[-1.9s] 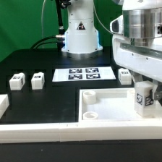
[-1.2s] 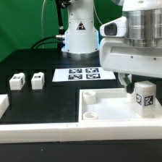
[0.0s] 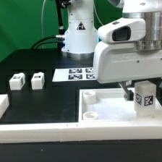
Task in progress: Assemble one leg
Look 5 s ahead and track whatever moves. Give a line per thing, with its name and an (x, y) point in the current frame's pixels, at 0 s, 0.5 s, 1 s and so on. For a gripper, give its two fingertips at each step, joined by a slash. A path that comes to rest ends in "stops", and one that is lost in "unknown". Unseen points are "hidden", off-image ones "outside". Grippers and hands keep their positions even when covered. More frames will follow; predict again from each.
gripper: (132, 100)/(158, 96) (138, 99)/(152, 97) (137, 98)/(152, 98) (138, 97)/(152, 100) (140, 97)/(149, 101) (134, 95)/(157, 104) (131, 97)/outside (132, 99)/(161, 95) (137, 99)/(155, 96) (139, 99)/(153, 97) (139, 97)/(154, 98)

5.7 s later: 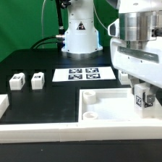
gripper: (139, 96)/(147, 100) (139, 96)/(147, 101) (132, 95)/(157, 103) (132, 94)/outside (130, 97)/(161, 96) (138, 97)/(153, 96) (138, 97)/(153, 96) (139, 95)/(152, 98) (140, 94)/(147, 99) (143, 93)/(143, 99) (144, 91)/(143, 101)

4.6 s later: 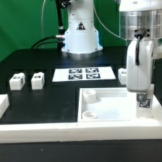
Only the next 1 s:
gripper: (144, 93)/(143, 99) (144, 90)/(143, 102) (144, 90)/(144, 103)

